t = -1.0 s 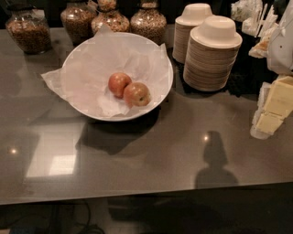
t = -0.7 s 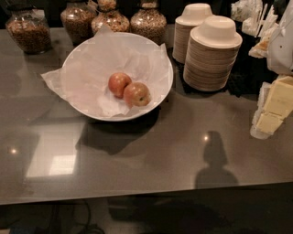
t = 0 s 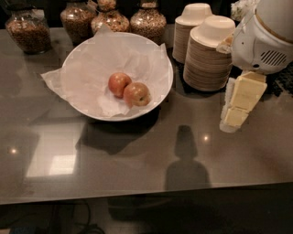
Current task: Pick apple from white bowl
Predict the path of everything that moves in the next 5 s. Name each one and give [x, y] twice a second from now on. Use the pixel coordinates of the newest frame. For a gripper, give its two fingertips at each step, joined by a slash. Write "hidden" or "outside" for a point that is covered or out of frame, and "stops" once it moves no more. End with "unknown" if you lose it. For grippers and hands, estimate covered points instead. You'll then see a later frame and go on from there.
robot gripper with yellow fingers: [228, 129]/[220, 50] [211, 127]/[201, 49] [192, 120]/[186, 48] [166, 108]/[166, 47] [148, 95]/[150, 47] [139, 91]/[142, 50] [135, 94]/[137, 57] [133, 102]/[135, 67] [132, 108]/[134, 74] [133, 109]/[135, 76] [134, 110]/[136, 79]

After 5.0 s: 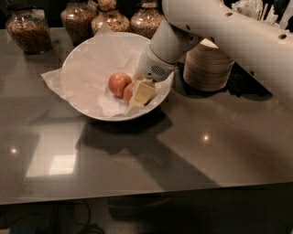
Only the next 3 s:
red apple: [137, 95] [136, 95] [136, 95] [136, 95] [138, 87] [142, 75] [148, 64]
robot gripper with yellow fingers: [134, 110]/[136, 79] [133, 110]/[136, 82] [133, 109]/[136, 84] [133, 109]/[136, 84] [136, 101]/[138, 76] [142, 90]/[140, 63] [151, 79]/[144, 48]

